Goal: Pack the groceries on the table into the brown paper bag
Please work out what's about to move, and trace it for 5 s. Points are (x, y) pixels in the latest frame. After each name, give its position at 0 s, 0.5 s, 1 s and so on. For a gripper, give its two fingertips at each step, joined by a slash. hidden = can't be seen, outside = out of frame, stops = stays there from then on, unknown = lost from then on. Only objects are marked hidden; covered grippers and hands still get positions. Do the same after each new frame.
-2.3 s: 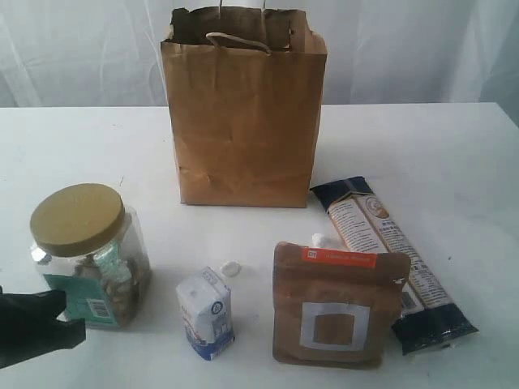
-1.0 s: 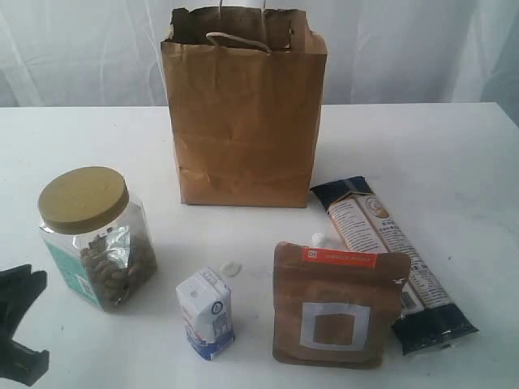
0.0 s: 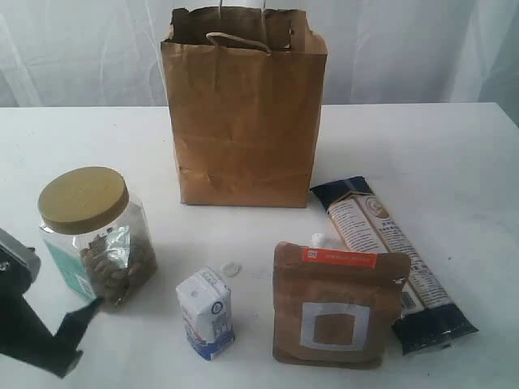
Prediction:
clear jar with gold lid: (97, 238) (96, 227) (101, 219) (101, 203) (101, 203) (79, 199) (75, 192) (65, 168) (36, 60) hidden hidden
robot's left gripper: (46, 212)/(128, 256) (58, 187)/(136, 212) (101, 184)/(165, 216) (101, 162)/(166, 187) (102, 167)/(163, 188) (79, 164)/(142, 174) (72, 158)/(134, 159) (54, 121)/(117, 116) outside outside outside

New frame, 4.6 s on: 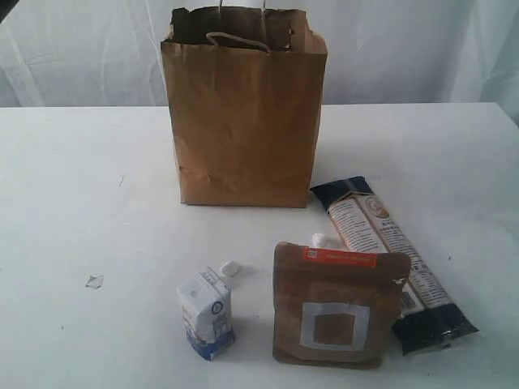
clear jar with gold lid: hidden hidden (242, 0) (249, 3) (258, 5) (261, 8) (264, 11) (267, 16) (264, 18) (257, 18) (246, 24)
robot's left gripper: outside outside outside outside outside outside outside outside outside outside/(323, 11) outside/(307, 10)

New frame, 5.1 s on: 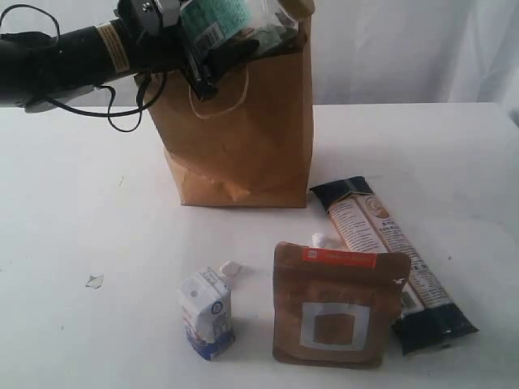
robot's left gripper: outside/(308, 10) outside/(308, 7) outside/(311, 7) outside outside outside outside outside outside outside outside

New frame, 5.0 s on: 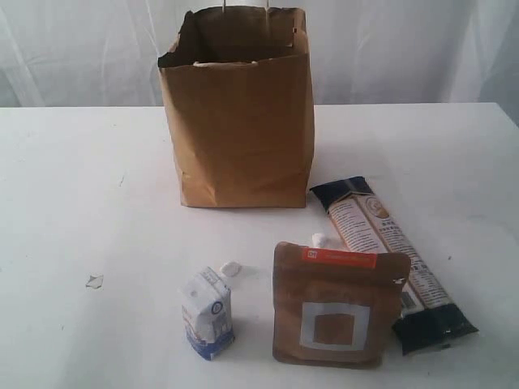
robot's right gripper: outside outside outside outside outside outside outside outside (517, 81)/(517, 81) outside (450, 233)/(450, 233)

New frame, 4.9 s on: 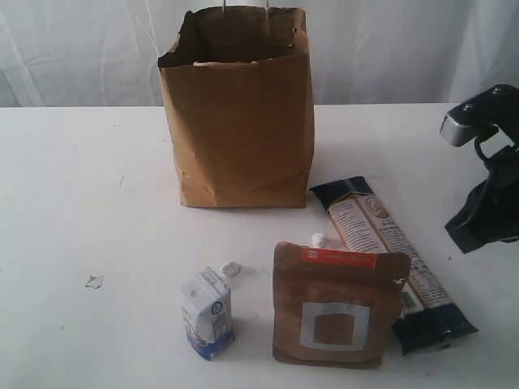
brown pouch with orange label: (337, 305) (335, 314) (340, 316) (340, 316) (335, 315) (331, 314) (325, 288) (308, 235) (214, 92) hidden hidden
robot's right gripper: (456, 234)/(457, 234) (407, 273)/(427, 219) (373, 233)/(401, 155) (328, 300)/(364, 249) (333, 356)/(359, 293) (341, 342)/(357, 304) (338, 304)/(353, 271) (317, 277)/(338, 251) (196, 55)/(234, 57) outside outside

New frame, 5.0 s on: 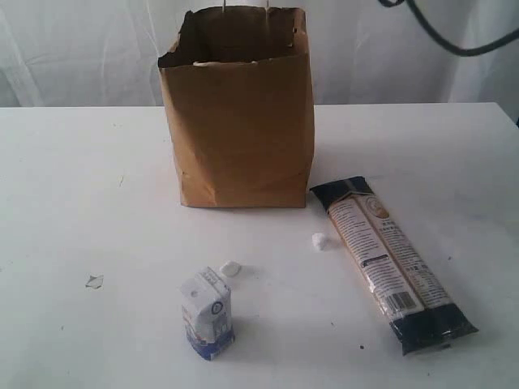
brown pouch with orange label: hidden (237, 19) (236, 25) (234, 28) (234, 31) stops
robot's right gripper: outside (244, 1)/outside (231, 44)/(260, 41) (230, 39)/(272, 33) (236, 8)/(281, 4) outside outside outside (436, 205)/(458, 203) (410, 210)/(461, 205) (383, 219)/(432, 223)

